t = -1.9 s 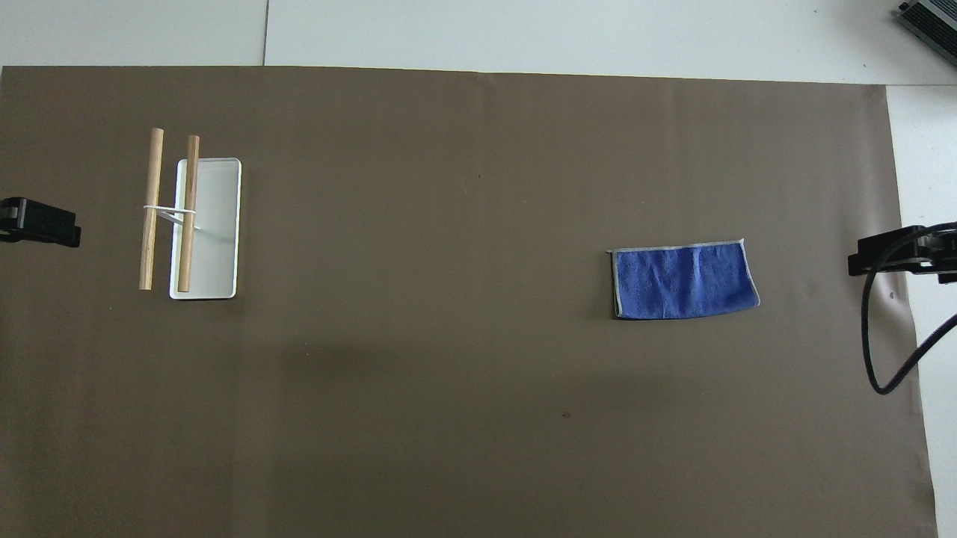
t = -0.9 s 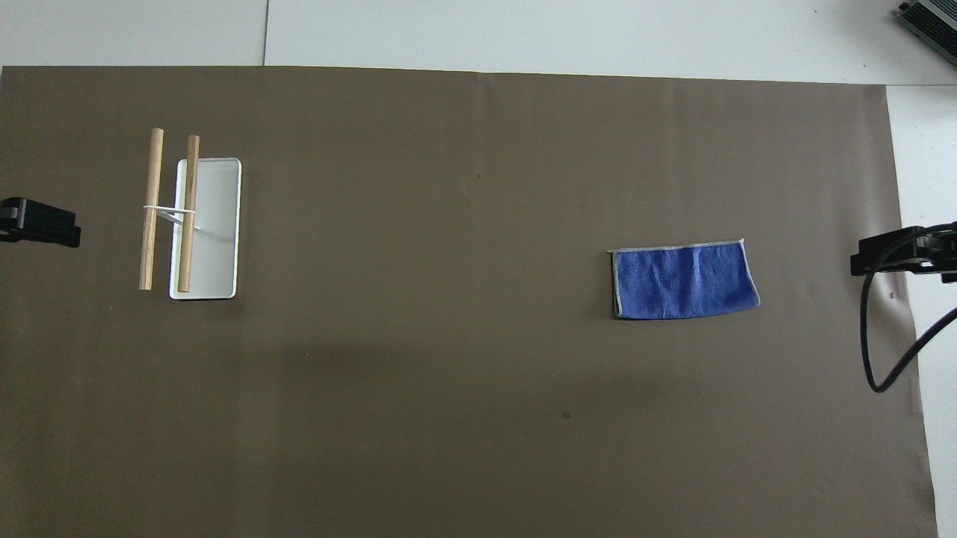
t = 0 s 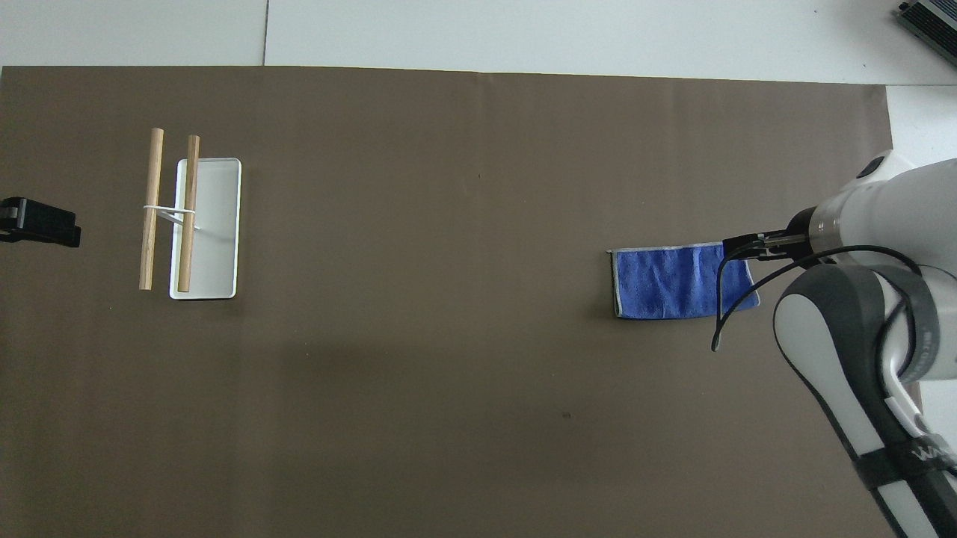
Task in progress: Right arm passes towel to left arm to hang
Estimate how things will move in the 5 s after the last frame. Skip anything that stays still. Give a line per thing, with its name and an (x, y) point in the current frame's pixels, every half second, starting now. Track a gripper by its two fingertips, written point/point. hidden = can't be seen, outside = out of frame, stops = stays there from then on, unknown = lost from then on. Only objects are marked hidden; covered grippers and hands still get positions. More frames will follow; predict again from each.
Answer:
blue towel: (683, 281) (683, 281) (683, 281) (683, 280) (683, 276) (675, 256) (623, 227) (523, 212) (428, 214) (381, 225) (364, 230)
robot's left gripper: (73, 237)/outside (73, 237)/outside (73, 237)/outside (73, 238)/outside (74, 243)/outside (89, 243)/(2, 240) (103, 244)/(19, 242) (132, 248)/(56, 248) (228, 254)/(167, 279) (291, 217)/(257, 278) (308, 205)/(301, 280)
robot's right gripper: (792, 247)/(729, 251) (749, 253)/(694, 259) (726, 269)/(677, 276) (721, 274)/(675, 284) (700, 274)/(691, 276) (704, 250)/(702, 251) (652, 216)/(649, 216) (548, 201)/(547, 201) (441, 199)/(440, 197) (384, 210)/(383, 209) (368, 222)/(367, 221)

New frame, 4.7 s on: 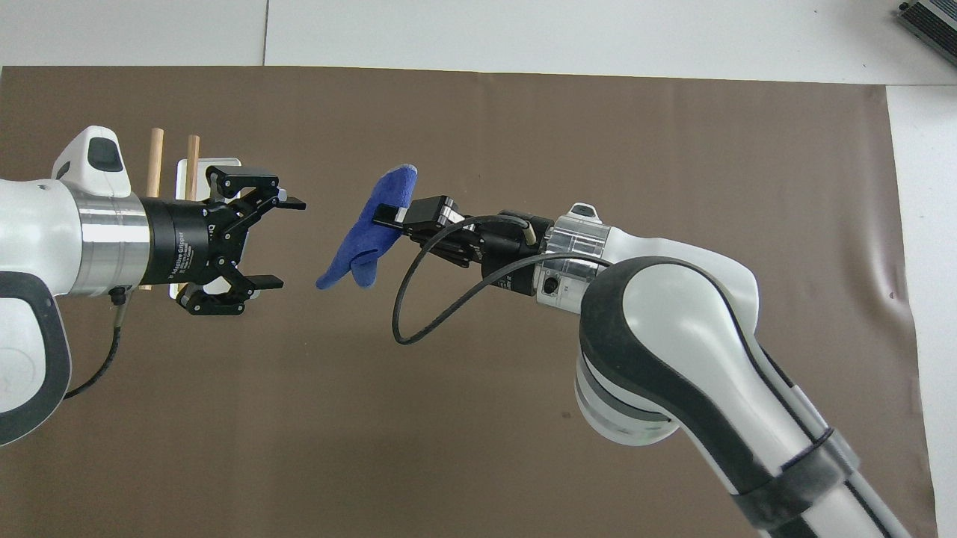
blue towel: (371, 229) (360, 230) (360, 221) (361, 214) (366, 209) (363, 212) (319, 209) (320, 208) (247, 189) (211, 184) (184, 177)
robot's left gripper: (298, 206)/(276, 276) (316, 210)/(315, 284) (325, 209)/(331, 284) (338, 213)/(344, 271) (345, 238)/(345, 240) (325, 229)/(325, 231) (314, 217)/(314, 218) (298, 192)/(298, 193) (229, 158)/(228, 159) (169, 146)/(169, 148) (134, 151)/(135, 152)
robot's right gripper: (377, 216)/(376, 215) (368, 213)/(367, 212) (372, 202)/(372, 200) (372, 199)/(372, 196) (378, 195)/(377, 193) (390, 193)/(388, 187) (472, 191)/(433, 174) (568, 153)/(517, 151) (665, 163)/(609, 175) (747, 202)/(678, 213) (861, 231)/(782, 231)

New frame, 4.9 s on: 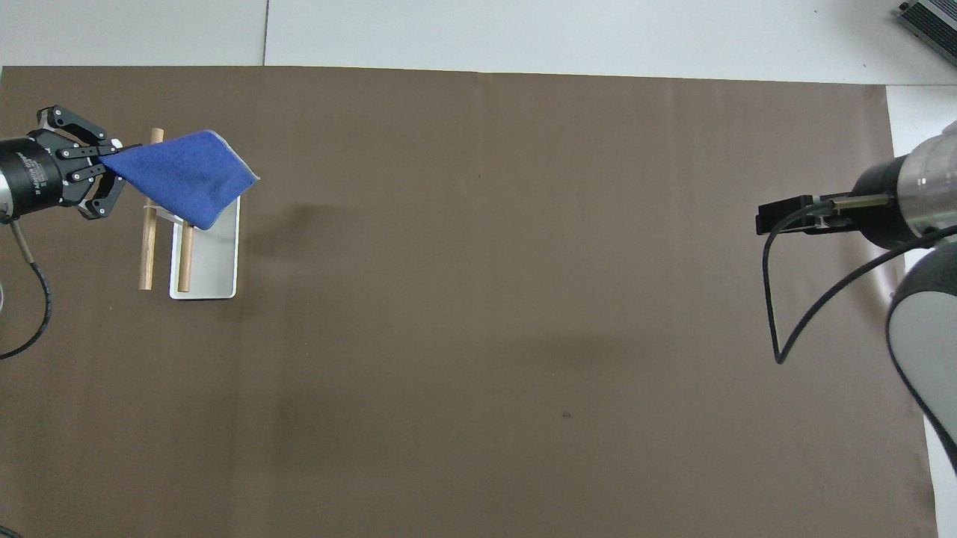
blue towel: (187, 175) (170, 186) (156, 196) (163, 198) (173, 198) stops
robot's left gripper: (140, 148)/(141, 150) (112, 171)/(113, 172) (92, 189)/(92, 190) (94, 191)/(95, 194) (72, 171)/(101, 219) (65, 166)/(100, 225) (56, 154)/(85, 219) (122, 143)/(113, 214) (196, 175)/(157, 239) (151, 210)/(74, 243) (118, 235)/(29, 249)
robot's right gripper: (842, 223)/(764, 225) (902, 252)/(821, 247) (956, 266)/(874, 256) (945, 279)/(863, 270) (944, 275)/(860, 268) (939, 274)/(855, 269) (937, 274)/(854, 269) (937, 275)/(854, 268) (939, 274)/(855, 265) (927, 273)/(843, 263) (923, 273)/(839, 263)

